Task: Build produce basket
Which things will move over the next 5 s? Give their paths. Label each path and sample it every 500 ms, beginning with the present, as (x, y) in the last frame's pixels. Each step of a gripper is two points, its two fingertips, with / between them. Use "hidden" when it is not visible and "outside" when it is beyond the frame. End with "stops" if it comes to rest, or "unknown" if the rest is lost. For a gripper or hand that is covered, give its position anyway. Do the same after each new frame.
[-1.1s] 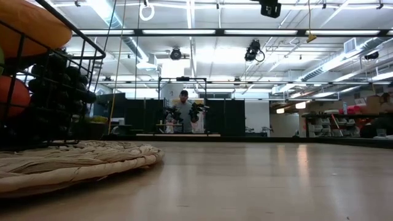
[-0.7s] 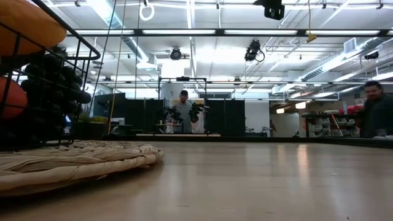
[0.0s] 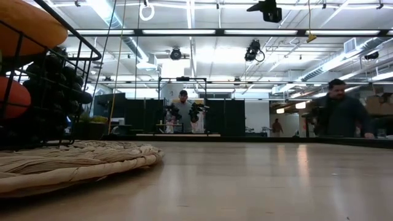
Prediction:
robot's left gripper: outside outside outside (88, 42)/(114, 31) (82, 76)/(101, 76) (70, 70)/(91, 66) (150, 44)/(174, 23) outside outside outside outside
robot's right gripper: outside/(249, 9) outside/(243, 6) outside/(247, 10) (256, 9)/(261, 29) (268, 7)/(271, 29) (268, 9)/(272, 28) (273, 6)/(277, 24) (319, 21)/(320, 29) outside (315, 24)/(315, 24) (316, 70)/(316, 71)

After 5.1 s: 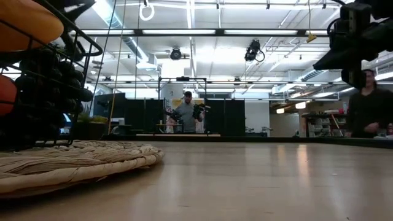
robot's left gripper: outside (110, 41)/(110, 41) (111, 52)/(111, 51) (111, 53)/(111, 53) (111, 54)/(111, 54) (111, 54)/(110, 53) (111, 54)/(110, 53) (111, 54)/(110, 53) (111, 54)/(111, 53) (111, 54)/(110, 53) (108, 51)/(107, 50)
robot's right gripper: (314, 70)/(314, 70) (298, 58)/(298, 58) (295, 69)/(295, 69) (298, 68)/(298, 68) (301, 75)/(300, 75) stops

